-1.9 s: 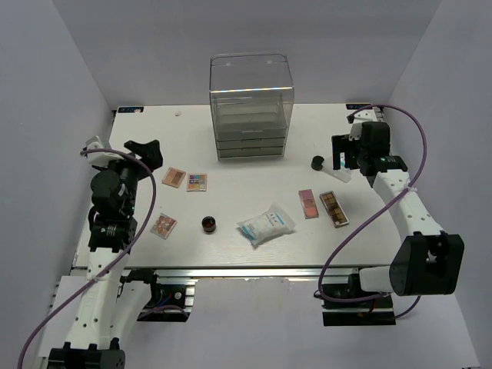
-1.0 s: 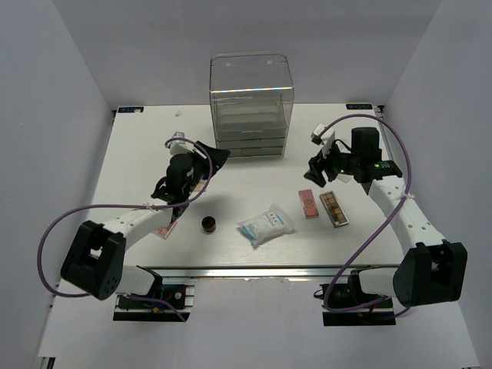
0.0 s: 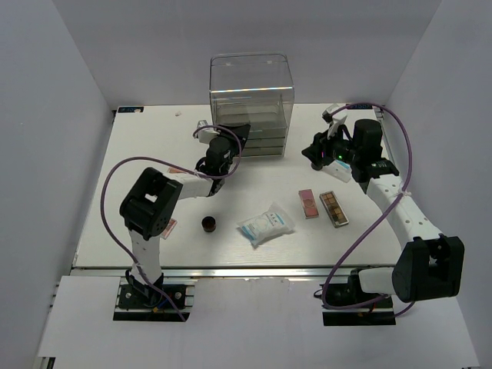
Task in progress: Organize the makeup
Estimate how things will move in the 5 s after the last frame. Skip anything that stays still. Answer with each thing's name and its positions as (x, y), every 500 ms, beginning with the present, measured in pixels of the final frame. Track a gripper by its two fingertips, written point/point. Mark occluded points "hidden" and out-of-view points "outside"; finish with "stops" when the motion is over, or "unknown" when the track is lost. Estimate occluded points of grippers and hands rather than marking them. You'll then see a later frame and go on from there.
robot's left gripper: (245, 132)/(249, 125) (247, 130)/(247, 129) (248, 131)/(248, 130) (251, 124)/(251, 124) (253, 122)/(253, 121) (254, 120)/(254, 120) (238, 120)/(241, 113) (206, 183)/(214, 169) (200, 214)/(216, 202) (243, 203)/(259, 204) (257, 216)/(268, 223)
robot's right gripper: (302, 151)/(310, 145) (302, 150)/(311, 144) (298, 147)/(311, 140) (289, 132)/(302, 127) (284, 114)/(294, 113) (283, 110)/(289, 110) (284, 108)/(287, 108) stops

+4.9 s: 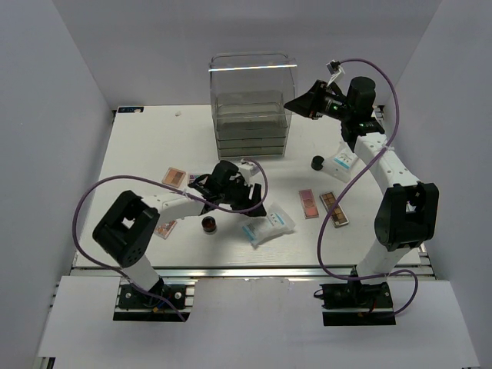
white and blue cotton pad packet: (266, 225) (264, 211) (259, 175) (251, 124) (245, 104) (245, 104) (242, 117) stops
robot's left gripper: (255, 209)/(266, 214) (264, 221)/(264, 221) (254, 174)/(254, 174) (247, 126)/(247, 126) (245, 110)/(245, 110) (243, 108)/(245, 100) (244, 120)/(246, 110) (241, 118)/(241, 117) (240, 117)/(241, 113) (243, 109)/(244, 106) (245, 102)/(245, 100)
robot's right gripper: (284, 104)/(287, 105) (284, 104)/(287, 105) (284, 104)/(287, 105) (284, 104)/(287, 105) (285, 102)/(287, 103) (285, 101)/(288, 102) (285, 102)/(288, 102) (285, 101)/(288, 102) (285, 102)/(289, 102) (289, 103)/(298, 102) (336, 125)/(351, 125)

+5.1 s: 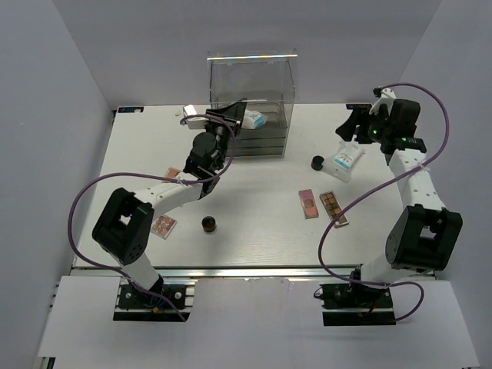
white and blue cotton pad packet: (343, 161) (343, 161) (347, 157) (333, 145) (298, 132) (253, 117) (257, 110) (260, 105) (264, 107) stops
robot's left gripper: (245, 102)/(245, 99) (241, 95)/(242, 92) (242, 92)/(243, 89) (242, 88)/(243, 84) (243, 81)/(243, 78) (243, 81)/(243, 78) (243, 81)/(244, 77) (244, 81)/(244, 77) (244, 81)/(244, 77) (246, 93)/(246, 86) (244, 123)/(245, 119)
robot's right gripper: (337, 130)/(353, 130) (346, 155)/(360, 163) (352, 159)/(356, 161) (358, 144)/(358, 144) (293, 146)/(293, 146) (262, 119)/(262, 119) (267, 93)/(269, 90) (262, 108)/(268, 96) (276, 91)/(276, 91) stops

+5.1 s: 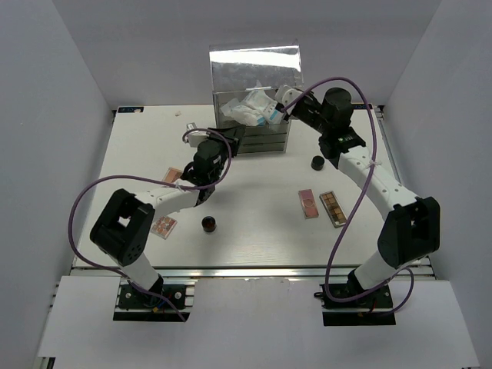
clear makeup organizer with lid and drawers: (254, 97) (254, 97) (254, 97) (253, 99) (251, 101) (251, 104) stops
robot's left gripper: (243, 129)/(244, 125) (248, 149)/(252, 142) (246, 143)/(249, 135) (247, 141)/(248, 135) (245, 139)/(246, 139) (244, 150)/(245, 149) (241, 166)/(244, 155) (235, 163)/(243, 150) (200, 171)/(217, 157) (182, 191)/(203, 179) (180, 204)/(202, 194)
robot's right gripper: (276, 89)/(276, 89) (275, 91)/(275, 91) (275, 92)/(275, 92) (275, 92)/(275, 92) (276, 91)/(276, 91) (276, 96)/(276, 95) (282, 126)/(294, 111) (308, 154)/(325, 148) (308, 162)/(326, 158) (311, 163)/(324, 159) (309, 162)/(318, 157)

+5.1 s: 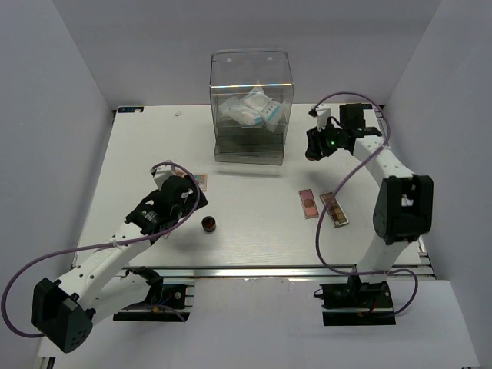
small black jar: (312, 155) (269, 148) (271, 148) (271, 156) (271, 156) (271, 156) (271, 156) (271, 156) (271, 156) (272, 156) hidden
small dark brown jar: (208, 224) (208, 224) (208, 224) (208, 224) (208, 225) (207, 225) (231, 169) (246, 140) (252, 134) (253, 146) hidden
robot's left gripper: (180, 206)/(203, 196) (185, 213)/(208, 204) (189, 215)/(212, 208) (192, 220)/(215, 215) (198, 227)/(218, 224) (199, 225)/(213, 224) (224, 173)/(237, 167) (244, 142)/(251, 132) (247, 137)/(254, 124) (247, 137)/(253, 125) (223, 135)/(223, 135)
robot's right gripper: (305, 154)/(314, 148) (264, 149)/(271, 139) (265, 146)/(273, 137) (264, 147)/(275, 135) (268, 143)/(280, 131) (272, 149)/(284, 137) (295, 151)/(295, 151) (300, 156)/(300, 156) (297, 160)/(302, 156) (287, 164)/(291, 158) (261, 176)/(261, 176)

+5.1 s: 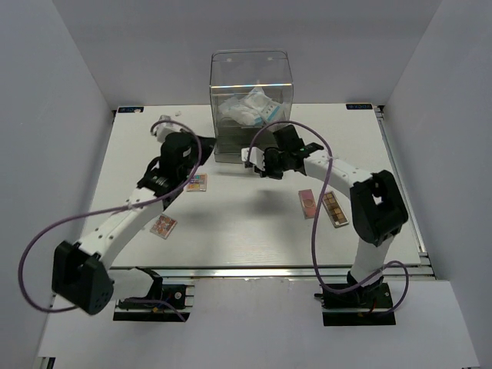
robot's left gripper: (214, 139)/(214, 139) (193, 169)/(193, 169) (196, 172)/(196, 172) (197, 174)/(197, 174) (197, 174)/(197, 174) (197, 176)/(197, 176) (197, 176)/(197, 176) (196, 176)/(196, 176) (197, 177)/(198, 176) (212, 173)/(213, 171) (246, 162)/(249, 153)
robot's right gripper: (260, 174)/(260, 174) (253, 161)/(253, 161) (253, 146)/(253, 146) (253, 149)/(253, 149) (245, 150)/(245, 150) (254, 166)/(254, 166) (258, 163)/(260, 151) (257, 161)/(261, 141) (256, 162)/(261, 141) (269, 152)/(269, 151) (321, 143)/(324, 141)

